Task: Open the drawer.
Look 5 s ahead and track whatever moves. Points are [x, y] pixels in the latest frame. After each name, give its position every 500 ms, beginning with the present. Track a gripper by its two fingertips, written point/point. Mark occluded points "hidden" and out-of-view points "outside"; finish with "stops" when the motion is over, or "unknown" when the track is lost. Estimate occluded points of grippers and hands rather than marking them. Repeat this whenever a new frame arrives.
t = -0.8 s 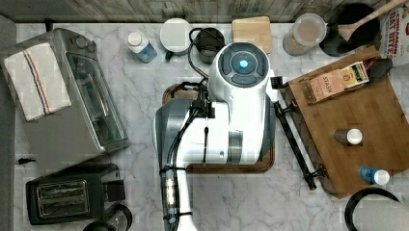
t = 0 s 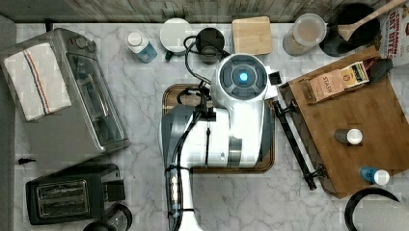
gripper: [241, 109]/[214, 93] [249, 126]/[218, 125] [286, 131]/[256, 135] [314, 137]/[284, 140] [307, 137]/[278, 144] [310, 133]/[283, 142] [314, 131]/[289, 143] [313, 133]/[286, 143] [305, 141]/[279, 150] [303, 144]/[277, 152] [300, 149]/[276, 159]

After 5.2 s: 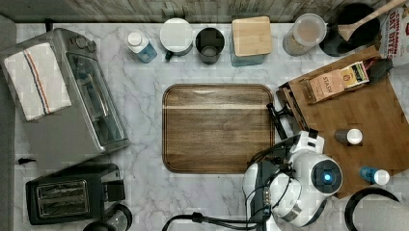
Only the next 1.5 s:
wooden drawer with black handle: [334, 129] [319, 136] [305, 143] [290, 150]
gripper: [297, 150]/[273, 160] [290, 150]/[265, 159] [267, 154]/[243, 160] [240, 160]/[217, 171]

